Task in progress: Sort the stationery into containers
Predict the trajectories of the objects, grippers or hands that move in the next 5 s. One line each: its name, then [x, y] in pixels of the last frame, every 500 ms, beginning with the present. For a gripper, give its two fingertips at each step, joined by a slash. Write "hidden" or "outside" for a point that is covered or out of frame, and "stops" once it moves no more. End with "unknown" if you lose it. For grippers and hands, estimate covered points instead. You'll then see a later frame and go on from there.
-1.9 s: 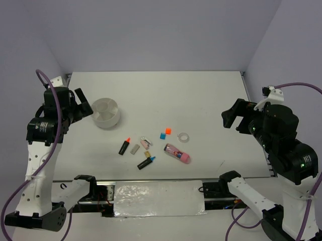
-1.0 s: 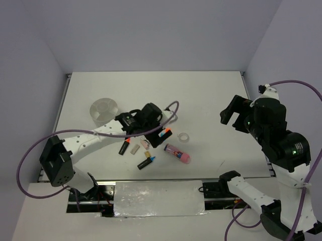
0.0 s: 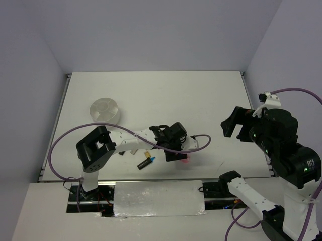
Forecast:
pink-capped tube of pens: [177, 153] [178, 152] [178, 126] [176, 122] [173, 121] [169, 115] [160, 105] [118, 97] [107, 97] [106, 99] hidden
robot's left gripper: [173, 144]/[174, 159] [173, 149]/[174, 159] [172, 124]/[178, 133] [171, 121]/[178, 130] [169, 121]/[176, 129] [159, 114]/[171, 125] [124, 109]/[144, 113] [86, 96]/[107, 88] [86, 104]/[108, 99] [82, 108]/[104, 103] [84, 114]/[105, 110]
robot's right gripper: [222, 122]/[242, 124] [221, 122]/[241, 125] [207, 111]/[219, 117] [180, 109]/[188, 116] [178, 118]/[182, 121] [173, 112]/[178, 113] [166, 102]/[171, 103] [115, 93]/[121, 92] [104, 93]/[111, 91] [105, 97]/[111, 95] [108, 90]/[123, 87]

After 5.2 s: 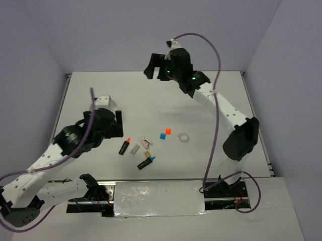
black highlighter with orange tip: [124, 147] [124, 147] [124, 147] [123, 145] [121, 137] [120, 131] stops
robot's left gripper: [101, 126]/[121, 126] [115, 144]/[130, 145] [118, 149]/[127, 149] [120, 150]/[124, 150] [119, 134]/[124, 134] [117, 136]/[122, 136] stops
robot's right gripper: [144, 73]/[159, 73] [170, 109]/[186, 107] [174, 111]/[189, 109] [174, 114]/[190, 115] [165, 127]/[179, 128] [167, 132]/[175, 133] [164, 131]/[172, 132] [162, 130]/[175, 134] [165, 120]/[177, 127] [166, 121]/[176, 127] [165, 126]/[174, 129]

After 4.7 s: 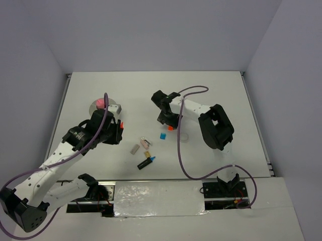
robot's right gripper: [165, 124]/[175, 128] [166, 126]/[171, 127] [165, 128]/[169, 127] [169, 132]/[176, 126] [163, 116]/[179, 119] [166, 123]/[175, 133] [168, 127]/[174, 133] [161, 119]/[166, 119] [170, 131]/[176, 127] [164, 116]/[178, 114] [169, 118]/[178, 125]

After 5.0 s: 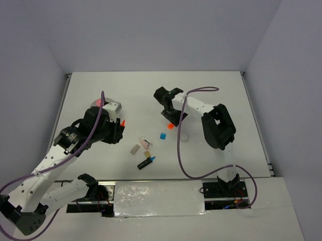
black highlighter with orange tip: [121, 132] [121, 132] [130, 130] [149, 124] [153, 122] [153, 120] [153, 117] [154, 112] [156, 108] [156, 106] [152, 98]
orange highlighter cap: [171, 126] [171, 127] [167, 112] [157, 82] [154, 88] [153, 98] [154, 99] [154, 97] [156, 95] [157, 94] [153, 87]
robot's left gripper: [117, 134]/[122, 136] [117, 135]/[122, 137] [122, 137]/[126, 139] [152, 126]/[152, 129] [154, 126]/[152, 129] [154, 123]/[154, 126] [155, 120]/[154, 122] [155, 114]/[156, 116] [158, 109]/[159, 112] [157, 108]/[158, 112] [152, 99]/[154, 103]
robot's right gripper: [169, 119]/[177, 126] [170, 125]/[175, 129] [168, 121]/[172, 124] [157, 73]/[159, 71] [147, 94]/[146, 91] [152, 98]/[152, 94] [153, 98]/[152, 95] [152, 97]/[152, 94] [153, 95]/[153, 92] [154, 101]/[153, 95] [153, 96]/[158, 84]

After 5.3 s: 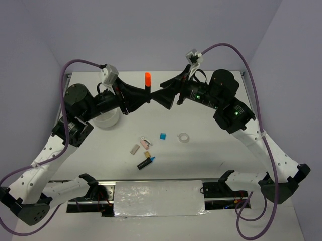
black highlighter with orange tip: [148, 90] [147, 87] [147, 86] [154, 88] [160, 96] [157, 100] [154, 95] [152, 91] [153, 93] stops
orange highlighter cap: [148, 79] [148, 76] [149, 75] [156, 76] [162, 84] [160, 87] [156, 82] [153, 78] [154, 82] stops
robot's left gripper: [148, 92]/[151, 96] [147, 89]/[150, 93] [147, 89]/[150, 92] [146, 81]/[155, 97] [158, 98]/[156, 115] [160, 99]/[159, 107] [161, 104]/[160, 107] [157, 96]/[157, 99] [158, 99]/[158, 102] [159, 102]/[159, 105] [159, 102]/[159, 104]
robot's right gripper: [150, 94]/[160, 84] [144, 89]/[154, 83] [140, 82]/[143, 80] [143, 84]/[145, 81] [154, 98]/[153, 94] [149, 102]/[148, 97] [147, 98]/[146, 92] [147, 98]/[150, 82] [161, 86]/[160, 70] [157, 80]/[156, 70] [152, 81]/[151, 75]

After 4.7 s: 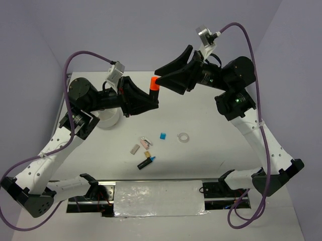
black highlighter with orange tip: [154, 94] [154, 94] [156, 95] [157, 100] [152, 105] [148, 108] [145, 107] [144, 109] [144, 108] [145, 98] [133, 93]
orange highlighter cap: [155, 83] [155, 83] [157, 85] [159, 90] [155, 95] [150, 98] [147, 97] [145, 99] [145, 100] [147, 87] [136, 83]
robot's left gripper: [159, 102]/[159, 105] [159, 102]/[159, 104] [161, 98]/[161, 100] [159, 107]/[159, 109] [156, 112]/[155, 114] [152, 116]/[152, 119] [148, 113]/[149, 116] [147, 115]/[148, 118] [148, 115]/[148, 118] [146, 109]/[148, 116] [88, 113]/[108, 107]
robot's right gripper: [155, 80]/[155, 71] [151, 79]/[151, 77] [153, 77]/[153, 75] [156, 89]/[156, 87] [150, 95]/[149, 93] [145, 100]/[146, 97] [146, 114]/[146, 110] [148, 110]/[149, 101] [143, 104]/[143, 98] [141, 97]/[141, 95] [137, 80]/[139, 79]

